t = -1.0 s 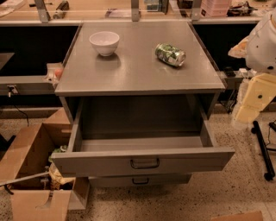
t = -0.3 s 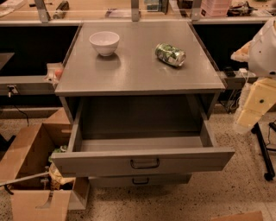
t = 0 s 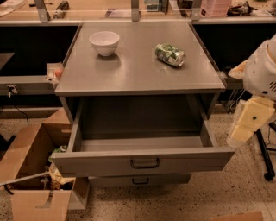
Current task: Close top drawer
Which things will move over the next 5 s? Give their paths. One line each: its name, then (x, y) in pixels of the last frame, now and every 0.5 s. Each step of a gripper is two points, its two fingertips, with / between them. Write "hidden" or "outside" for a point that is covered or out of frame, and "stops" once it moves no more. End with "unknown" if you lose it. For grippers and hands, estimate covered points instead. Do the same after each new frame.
gray drawer with black handle: (141, 138) (141, 138) (141, 138) (141, 138) (141, 138) (141, 138) (141, 138) (141, 138) (141, 138) (141, 131) (141, 127)
robot gripper with yellow fingers: (233, 143)/(229, 74) (216, 166)/(217, 121) (207, 183)/(211, 166) (207, 180)/(211, 164) (206, 178)/(210, 163) (206, 175)/(210, 160) (205, 174)/(209, 160) (201, 173)/(205, 160) (190, 169)/(194, 157) (187, 161)/(193, 149) (188, 160)/(193, 148)

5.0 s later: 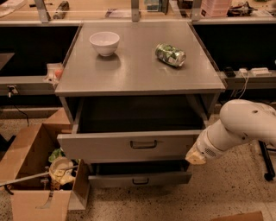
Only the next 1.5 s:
gray drawer with black handle: (141, 127) (141, 126) (141, 124) (140, 116)
robot gripper with yellow fingers: (188, 160)/(193, 148) (187, 160)/(192, 146) (185, 160)/(189, 138) (186, 158)/(194, 123)

